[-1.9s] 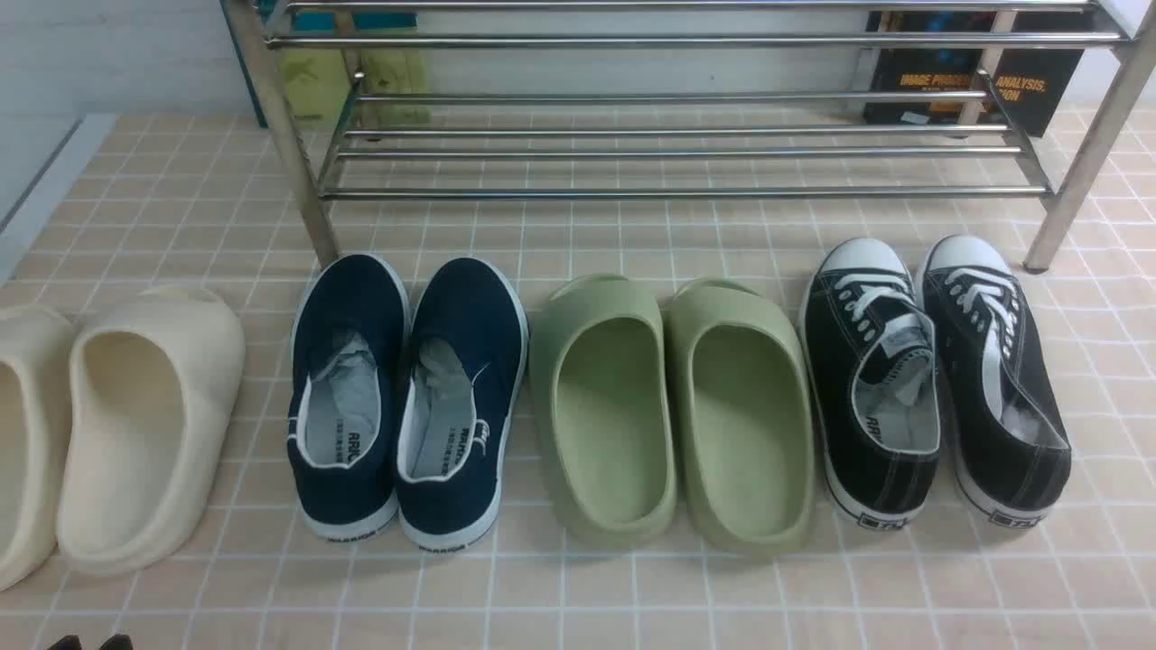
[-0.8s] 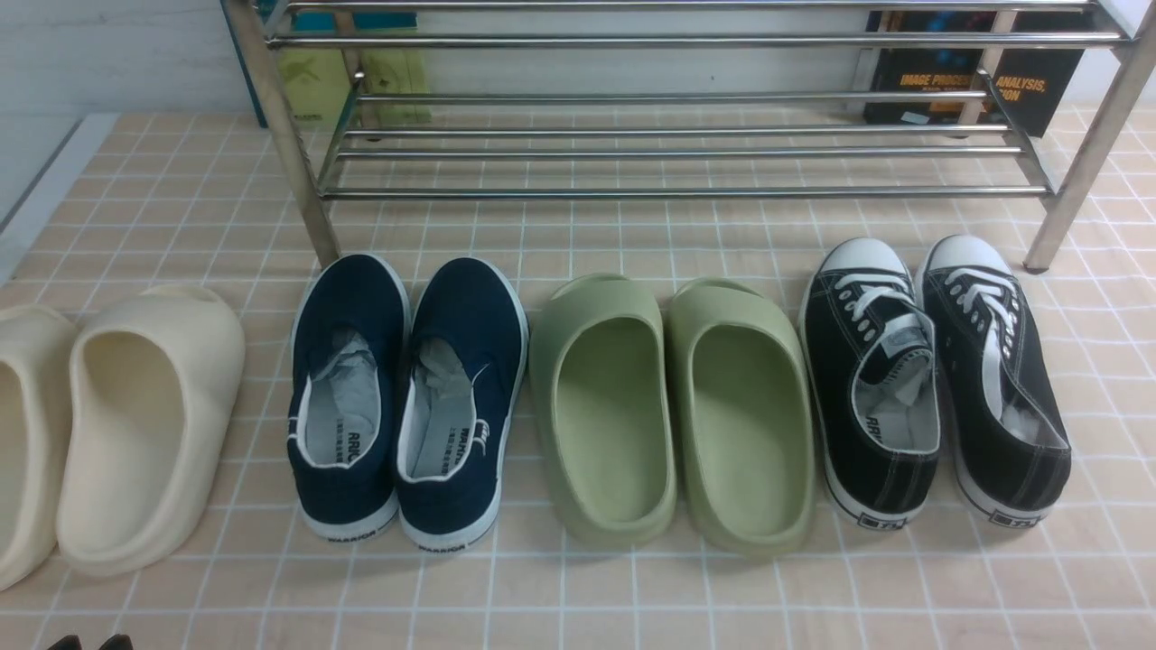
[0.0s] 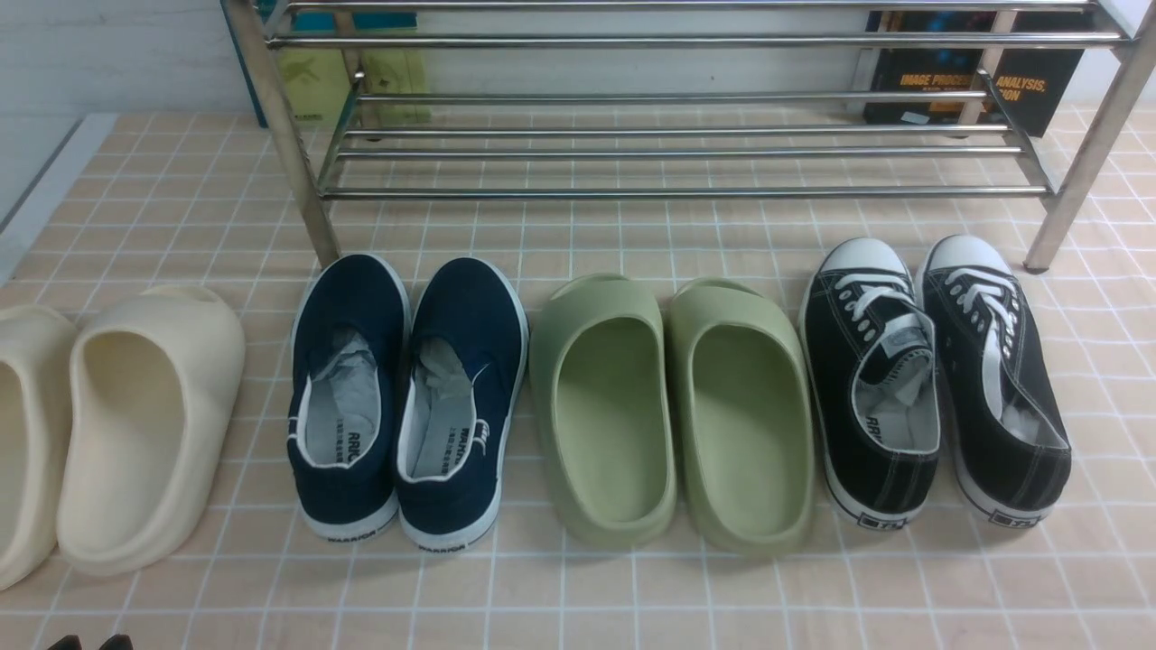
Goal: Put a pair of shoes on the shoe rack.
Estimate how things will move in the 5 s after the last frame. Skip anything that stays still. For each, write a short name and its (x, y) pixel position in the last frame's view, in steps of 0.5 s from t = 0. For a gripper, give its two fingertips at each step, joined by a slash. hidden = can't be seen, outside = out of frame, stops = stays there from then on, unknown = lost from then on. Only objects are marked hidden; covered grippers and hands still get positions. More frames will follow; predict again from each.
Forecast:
black lace-up sneaker: (872, 383) (872, 383) (872, 383) (872, 383) (872, 383) (872, 383) (874, 384) (879, 386) (871, 330) (853, 235) (835, 141)
robot's right gripper: outside outside outside outside (916, 355)/(943, 348) (868, 431)/(893, 419) (833, 403)/(871, 387) (834, 422)/(840, 420) (854, 355)/(855, 354) (835, 249)/(837, 248) (812, 179)/(815, 178)

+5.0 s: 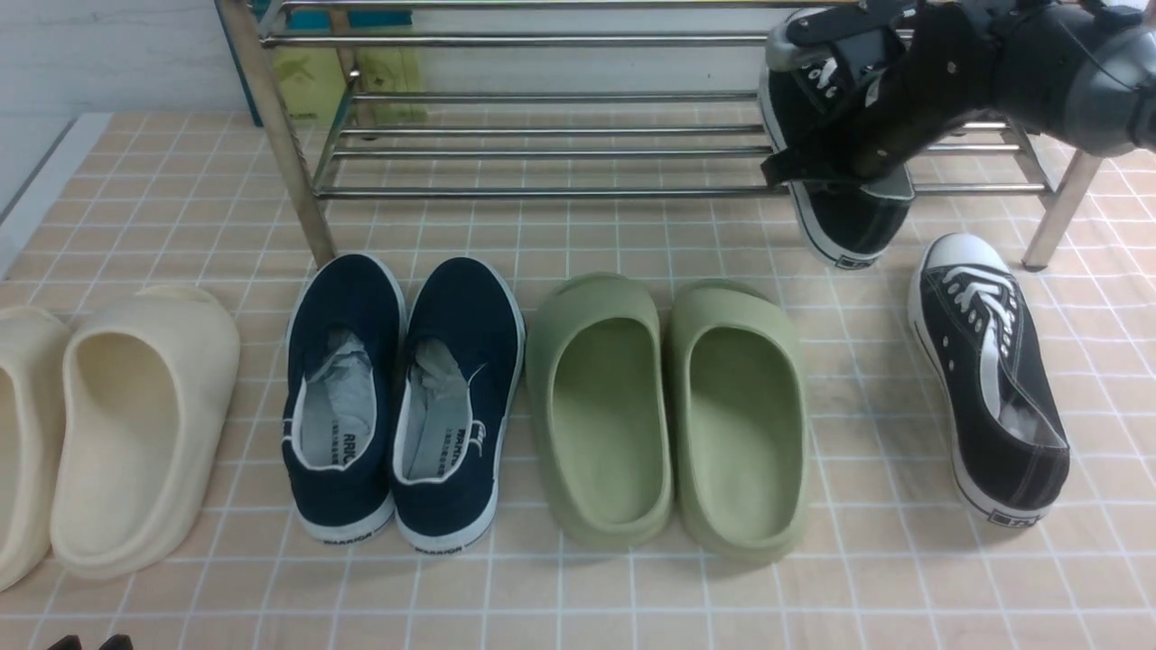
black lace-up sneaker: (993, 379) (993, 379) (993, 379) (993, 379) (1011, 377) (1039, 317) (1043, 228) (1015, 175) (988, 157) (961, 139) (957, 148)
robot's right gripper: (812, 179)/(815, 178) (790, 154)/(827, 143) (923, 24)/(989, 8) (968, 324)/(1022, 309) (957, 406)/(973, 402) (1043, 293)/(1045, 292) (1035, 258)/(1037, 258) (974, 186)/(975, 185) (946, 167)/(948, 167) (936, 157)/(940, 156) (939, 159)/(992, 149)

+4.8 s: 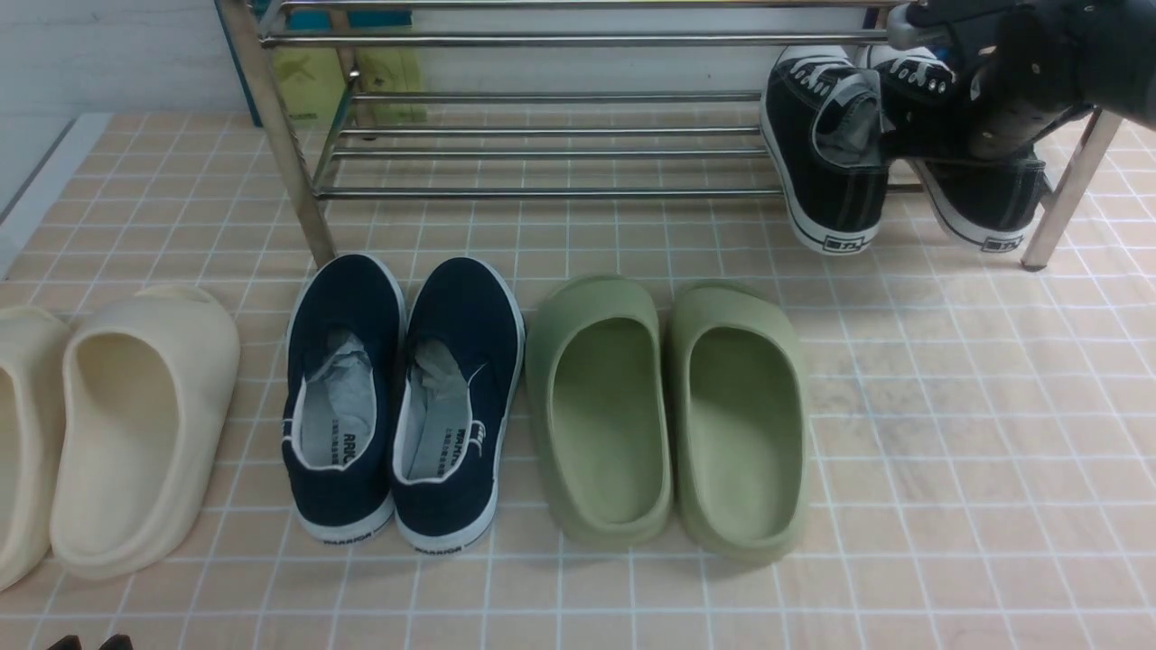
robot's right gripper: (931, 162)/(962, 156) (988, 72)/(1050, 60) outside outside outside outside outside outside outside outside outside

